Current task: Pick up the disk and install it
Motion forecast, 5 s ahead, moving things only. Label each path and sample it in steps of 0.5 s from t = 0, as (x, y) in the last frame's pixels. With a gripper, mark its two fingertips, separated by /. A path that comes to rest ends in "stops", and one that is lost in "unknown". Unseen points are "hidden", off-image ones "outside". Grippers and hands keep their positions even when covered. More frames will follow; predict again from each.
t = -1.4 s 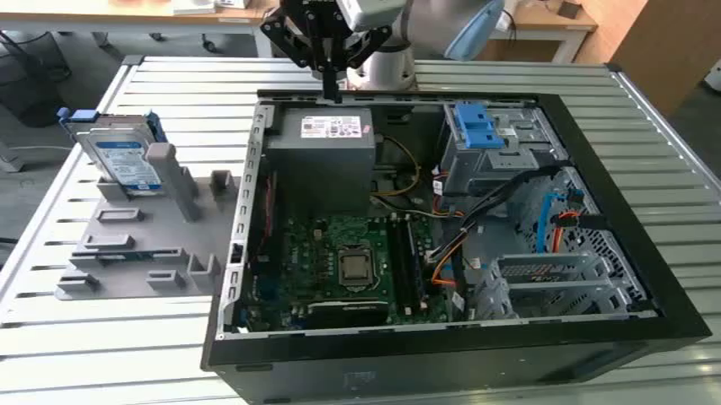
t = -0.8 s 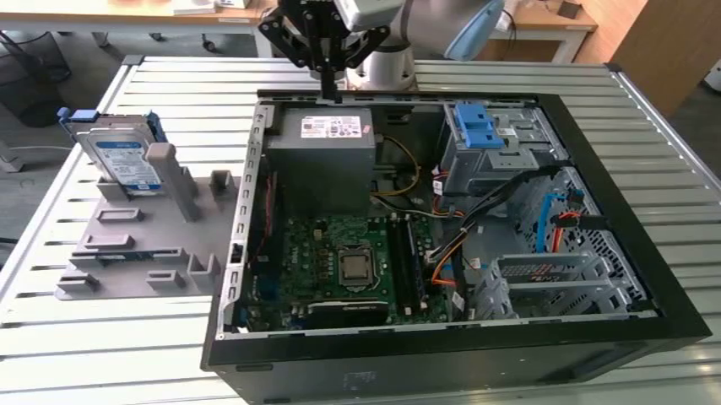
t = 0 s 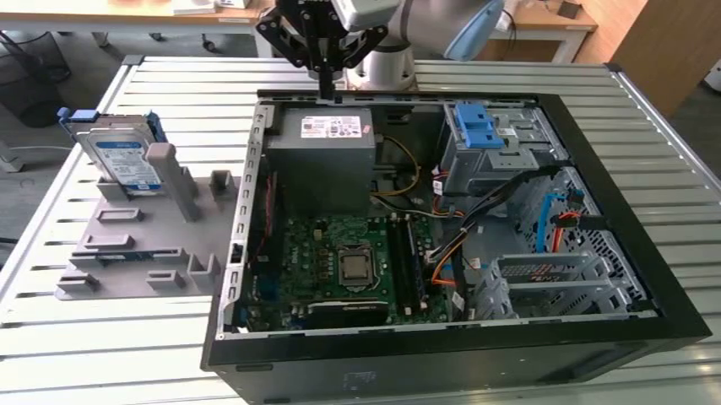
gripper: (328, 96)/(327, 96) (326, 96)/(326, 96) (324, 96)/(323, 96) (321, 96)/(320, 96) (317, 96)/(317, 96) (313, 96)/(313, 96) (309, 95)/(309, 95) (304, 95)/(303, 95) (293, 94)/(293, 94) (281, 93)/(280, 93) (269, 92)/(268, 92)

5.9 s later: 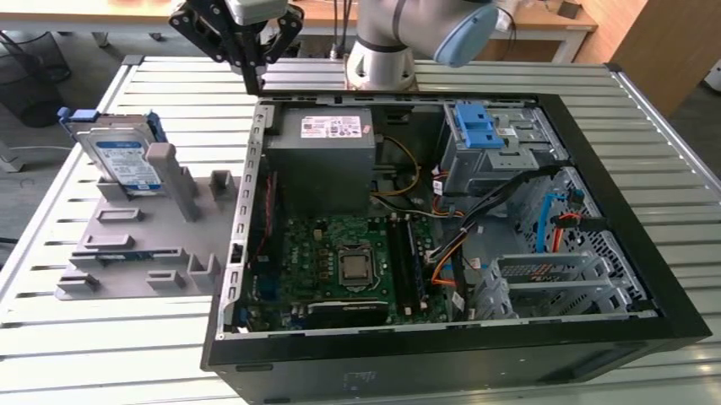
gripper: (257, 92)/(256, 92) (257, 92)/(256, 92) (256, 92)/(255, 92) (249, 92)/(249, 92) (238, 91)/(237, 91) (234, 91)/(233, 91) (231, 91)/(230, 91) (226, 92)/(225, 92) (218, 91)/(218, 91) (206, 92)/(205, 92) (196, 92)/(196, 92)

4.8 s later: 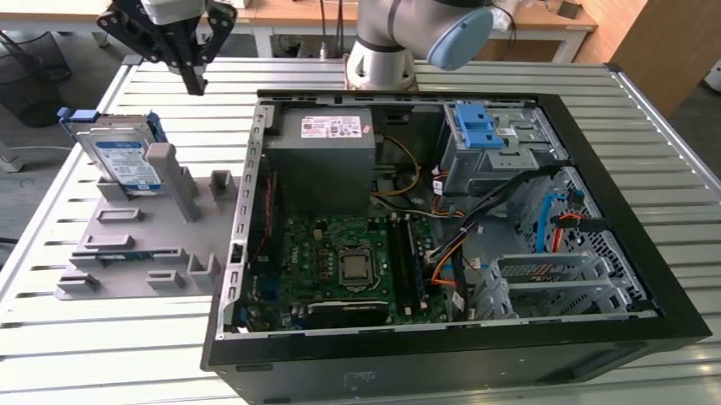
gripper: (199, 92)/(199, 92) (194, 93)/(193, 93) (188, 95)/(187, 95) (172, 96)/(171, 96) (160, 97)/(159, 97) (151, 99)/(151, 99) (151, 100)/(150, 100) (151, 103)/(151, 103) (141, 105)/(140, 105) (128, 105)/(128, 105) (118, 106)/(117, 106)

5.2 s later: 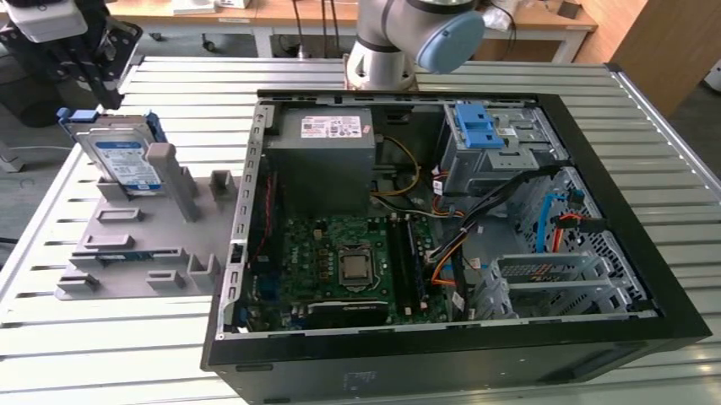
gripper: (114, 106)/(114, 106) (105, 104)/(105, 104) (93, 104)/(93, 104) (84, 103)/(84, 103) (76, 103)/(75, 103) stops

